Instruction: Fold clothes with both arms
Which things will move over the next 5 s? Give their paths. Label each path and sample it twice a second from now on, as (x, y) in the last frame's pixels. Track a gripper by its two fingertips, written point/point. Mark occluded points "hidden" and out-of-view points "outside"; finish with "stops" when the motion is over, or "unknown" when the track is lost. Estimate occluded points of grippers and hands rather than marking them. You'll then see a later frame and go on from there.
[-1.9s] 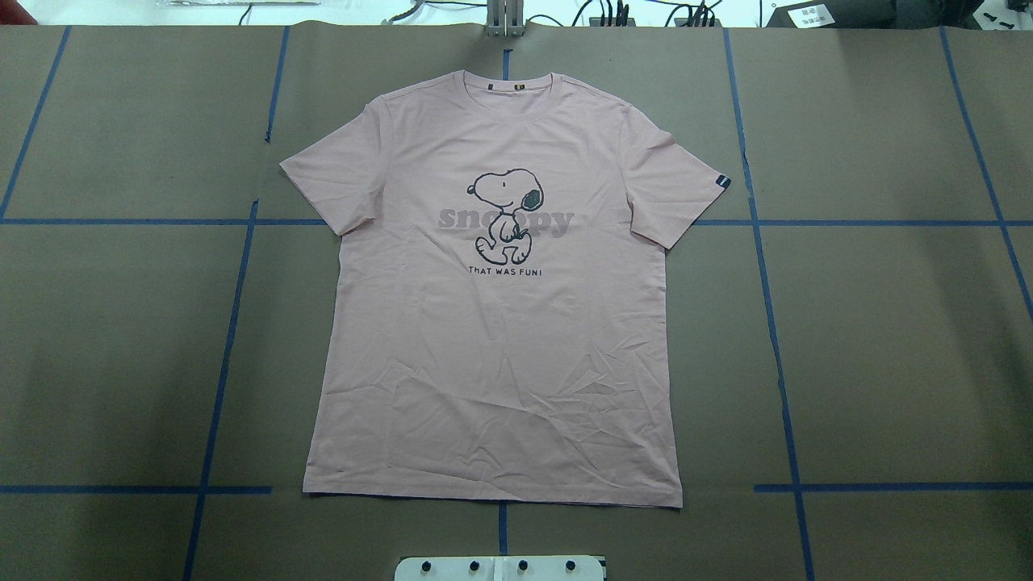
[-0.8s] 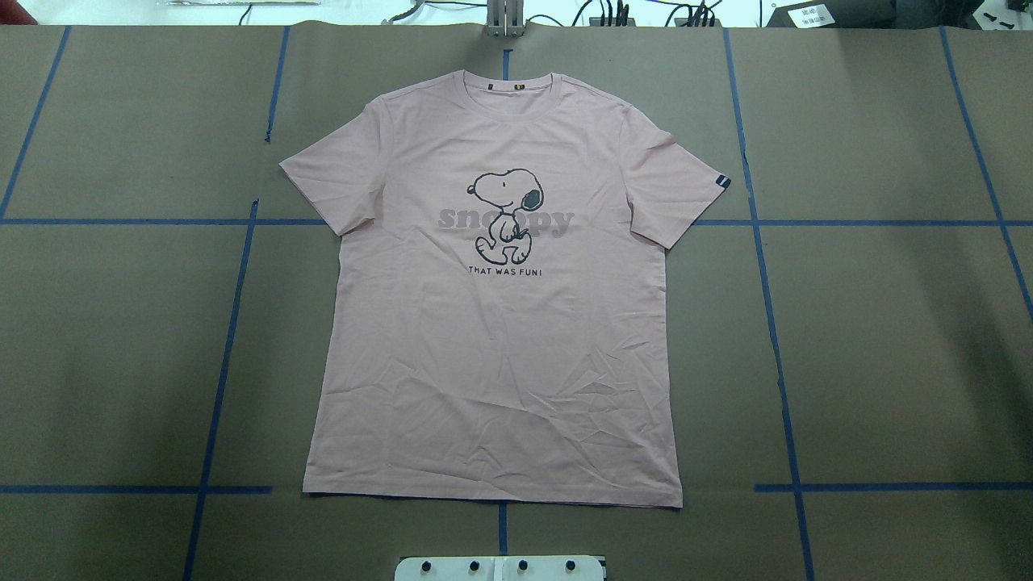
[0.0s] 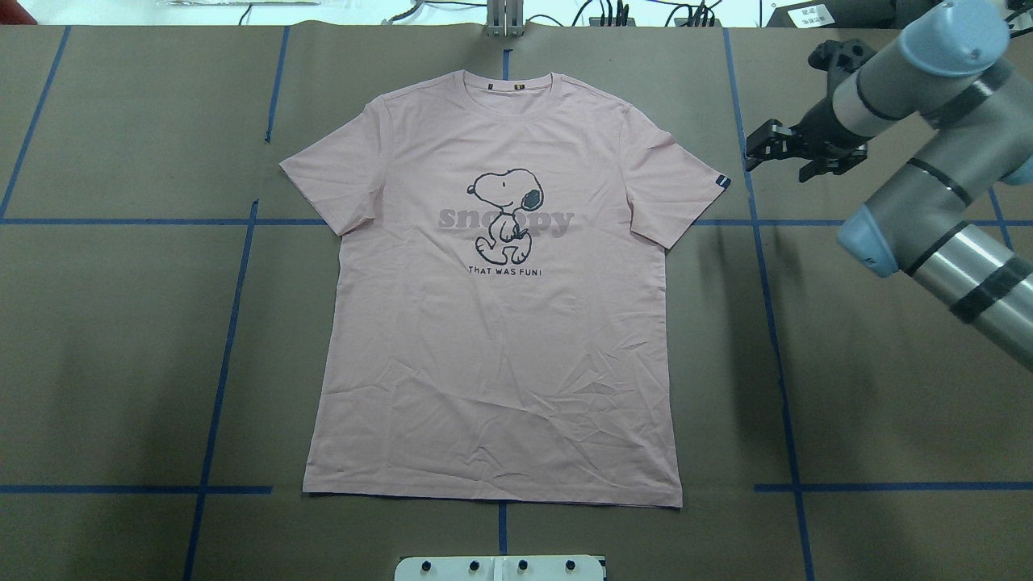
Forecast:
robot's left gripper: outside outside outside outside outside outside outside outside (124, 126)/(179, 126) (235, 139)/(284, 139) (264, 154)/(302, 156)
robot's right gripper: (748, 167)/(799, 177) (693, 174)/(731, 183) (698, 177)/(732, 185) (707, 178)/(730, 183) (706, 173)/(708, 173) (629, 160)/(630, 160) (583, 166)/(587, 168) (562, 152)/(598, 163) (580, 169)/(633, 186) (596, 176)/(649, 193) (596, 171)/(649, 187)

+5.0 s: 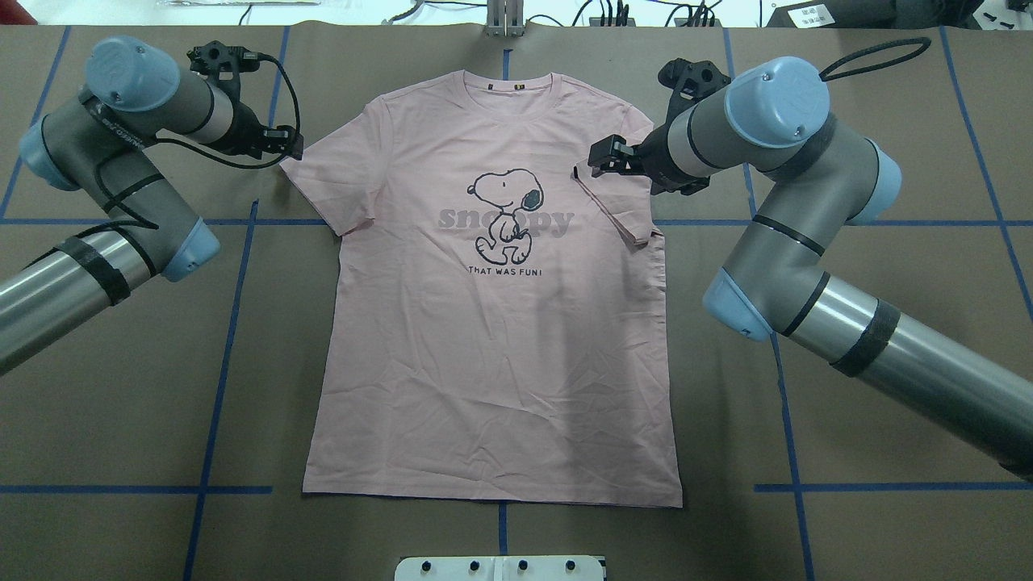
robot's left gripper: (263, 153)/(301, 155) (287, 161)/(293, 162) (338, 141)/(338, 141) (394, 131)/(394, 131) (400, 147)/(428, 143) (375, 201)/(420, 188) (333, 227)/(378, 215) stops
robot's right gripper: (596, 171)/(649, 188) (597, 168)/(650, 184) (596, 167)/(650, 183) (596, 167)/(650, 183) (590, 168)/(643, 184) (551, 251)/(606, 274) (586, 410)/(643, 436) (632, 474)/(673, 496) (641, 480)/(679, 501) stops

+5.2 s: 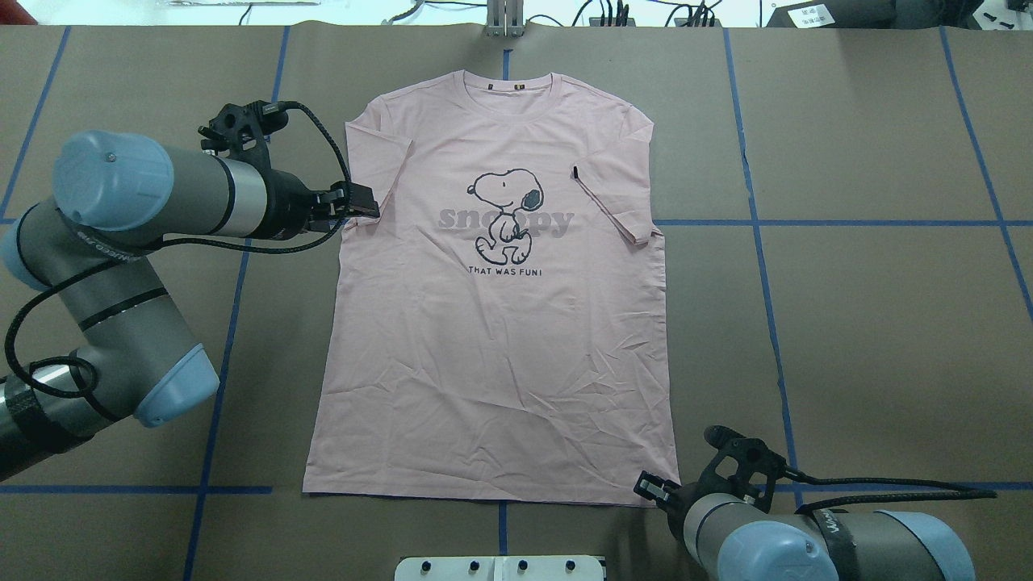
pink Snoopy T-shirt: (500, 292) (500, 292) (500, 292) (500, 292) (500, 292) (500, 292) (500, 292) (503, 305) (505, 319) (507, 350) (504, 309)
robot's left gripper: (331, 223)/(377, 210) (332, 223)/(378, 210) (329, 222)/(374, 209) (279, 303)/(326, 285) (288, 431)/(336, 408) (290, 475)/(336, 453) (294, 488)/(331, 470) (323, 480)/(324, 479) (333, 526)/(334, 525) (320, 558)/(321, 557) (355, 366)/(356, 365)
robot's right gripper: (650, 482)/(686, 501) (655, 485)/(686, 502) (665, 492)/(666, 493) (661, 488)/(662, 489) (661, 485)/(662, 486) (661, 485)/(662, 486) (658, 485)/(659, 486) (658, 484)/(659, 484) (686, 500)/(687, 501) (749, 500)/(750, 501) (689, 336)/(690, 337)

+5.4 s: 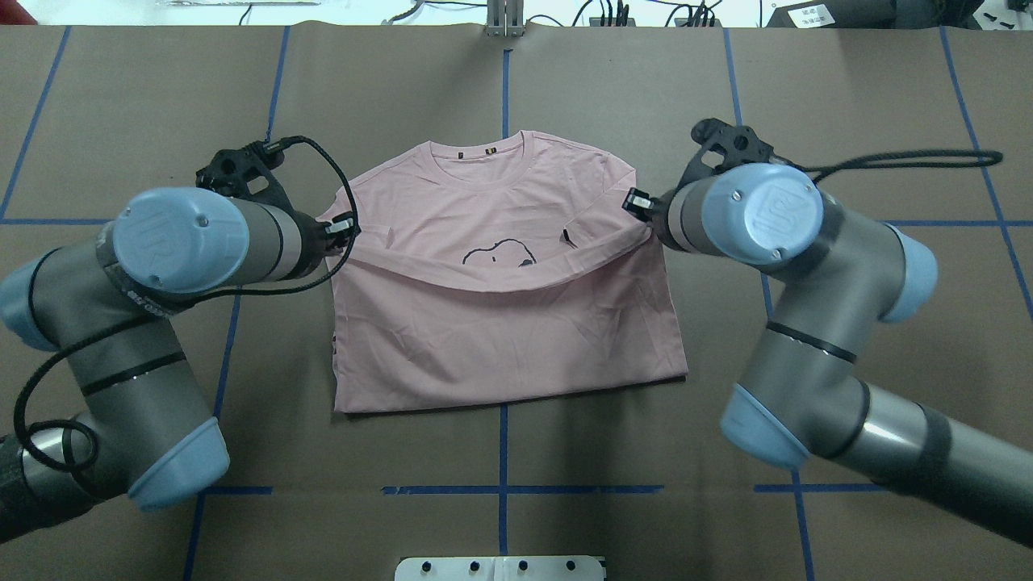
pink Snoopy T-shirt: (502, 278) (489, 259) (483, 241) (481, 226) stops
robot's left gripper: (338, 251)/(338, 251) (311, 186)/(312, 186) (316, 165)/(316, 165) (312, 148)/(312, 148) (307, 148)/(308, 146) (298, 152)/(321, 140) (302, 142)/(348, 114) (303, 162)/(346, 133) stops
robot's right gripper: (654, 225)/(655, 226) (624, 143)/(625, 143) (615, 134)/(615, 135) (624, 111)/(625, 111) (627, 121)/(629, 122) (598, 121)/(632, 132) (587, 143)/(640, 163) (595, 223)/(647, 250) (613, 256)/(656, 281) (620, 264)/(656, 284) (635, 270)/(668, 288)

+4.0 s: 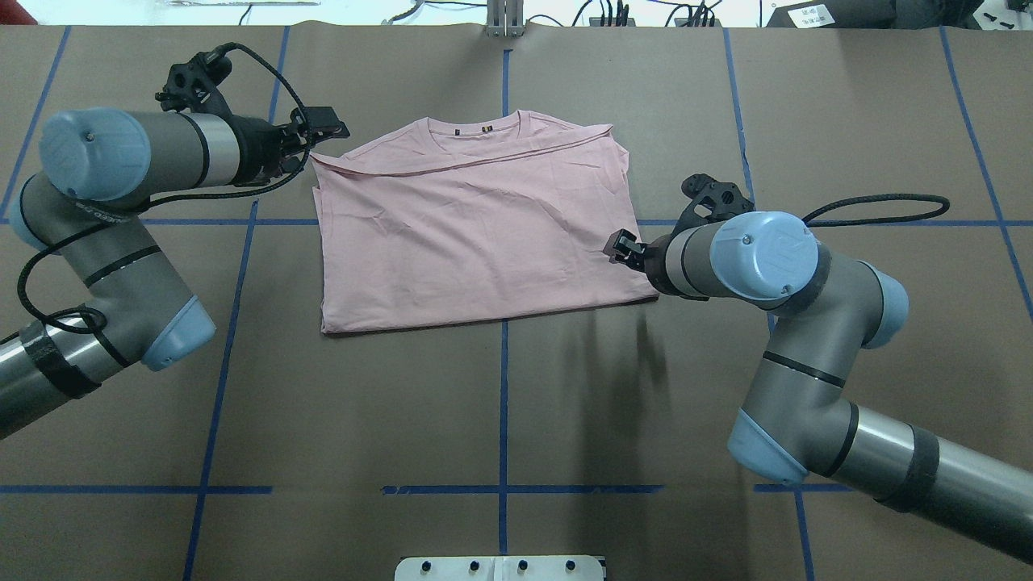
pink Snoopy T-shirt: (479, 224) (479, 224) (479, 224) (479, 224) (494, 237) (510, 250) (541, 287) (561, 328) (582, 368) (587, 379) (587, 379)
robot's left gripper: (303, 162)/(345, 131) (303, 160)/(345, 129) (302, 159)/(345, 128) (302, 159)/(344, 128) (301, 158)/(343, 126) (303, 155)/(345, 123) (307, 151)/(349, 117) (328, 155)/(367, 114) (343, 276)/(382, 232) (365, 387)/(411, 354) (375, 388)/(416, 360)
robot's right gripper: (613, 257)/(656, 281) (621, 264)/(656, 284) (635, 270)/(668, 288) (641, 276)/(665, 289) (651, 286)/(651, 286) (678, 309)/(678, 309) (727, 404)/(727, 405) (716, 539)/(731, 544) (682, 402)/(736, 430) (703, 268)/(759, 295) (705, 259)/(761, 285)

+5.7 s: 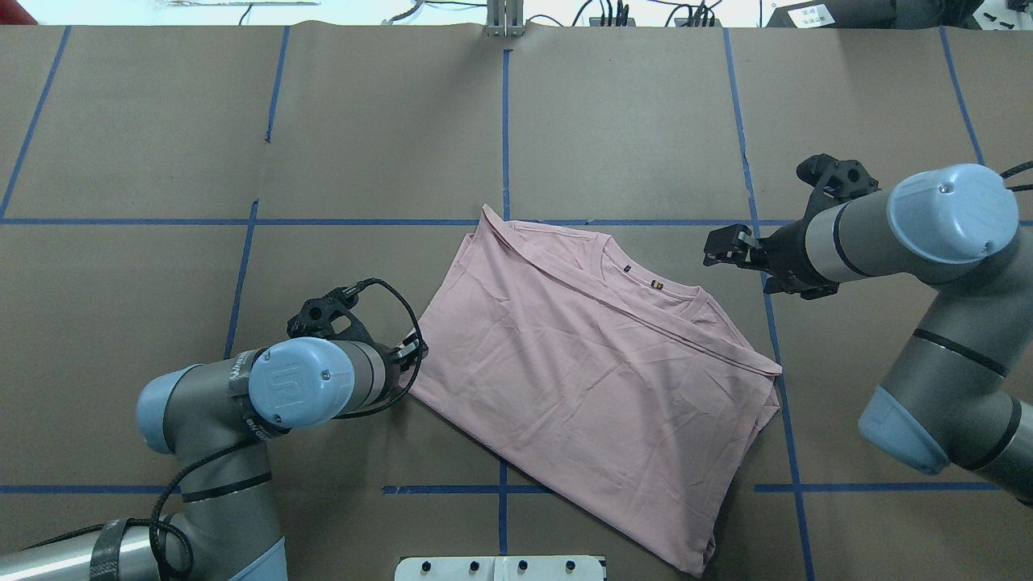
pink Snoopy T-shirt: (587, 379) (586, 378) (550, 348) (494, 284) (458, 239) stops
robot's left gripper: (386, 376)/(414, 358) (394, 347)/(395, 347) (377, 264)/(377, 264) (373, 142)/(374, 141) (361, 87)/(363, 86) (319, 100)/(345, 88) (298, 115)/(325, 102) stops
robot's right gripper: (707, 260)/(763, 286) (704, 259)/(759, 284) (698, 255)/(753, 281) (689, 250)/(744, 276) (666, 248)/(721, 272) (557, 271)/(610, 301) (519, 310)/(558, 333) (517, 320)/(549, 338) (522, 330)/(553, 348) stops

